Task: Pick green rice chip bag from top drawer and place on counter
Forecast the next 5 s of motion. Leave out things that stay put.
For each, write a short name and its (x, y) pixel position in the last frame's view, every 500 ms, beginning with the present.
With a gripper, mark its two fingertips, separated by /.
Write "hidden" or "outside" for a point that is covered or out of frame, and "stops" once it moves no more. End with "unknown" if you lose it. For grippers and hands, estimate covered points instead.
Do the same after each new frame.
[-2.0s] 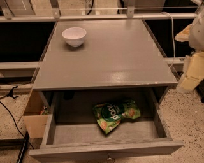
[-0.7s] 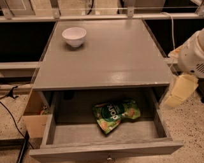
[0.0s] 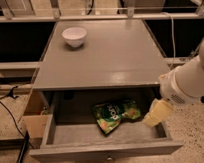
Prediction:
robot gripper: (159, 78)/(143, 123) (158, 83)/(143, 127) (160, 94)/(139, 133) (160, 103)/(133, 136) (156, 104)/(127, 133) (148, 100)/(124, 131) (141, 96)/(123, 132) (137, 95)/(124, 135) (135, 95)/(124, 136) (134, 97)/(125, 132) (132, 98)/(125, 130)

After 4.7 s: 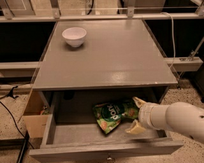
robot gripper: (133, 97)/(125, 131) (131, 98)/(125, 129) (129, 98)/(125, 128) (127, 98)/(124, 127) (125, 97)/(123, 127) (124, 99)/(122, 125) (121, 104)/(121, 119) (122, 105)/(121, 116) (122, 105)/(121, 114) (124, 104)/(123, 112) (127, 103)/(126, 111)

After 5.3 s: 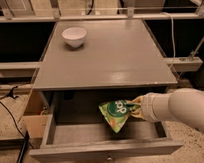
green rice chip bag: (121, 113) (127, 112) (129, 111) (130, 98) (131, 85) (131, 74) (129, 66) (124, 65) (122, 65) stops
robot gripper: (129, 103)/(129, 111) (135, 103)/(135, 111) (139, 102)/(139, 110) (140, 88)/(140, 97) (141, 75)/(141, 84) (141, 64)/(141, 73) (139, 58)/(139, 67) (134, 57)/(133, 68) (133, 55)/(131, 70) (133, 53)/(129, 72) (134, 50)/(128, 75)

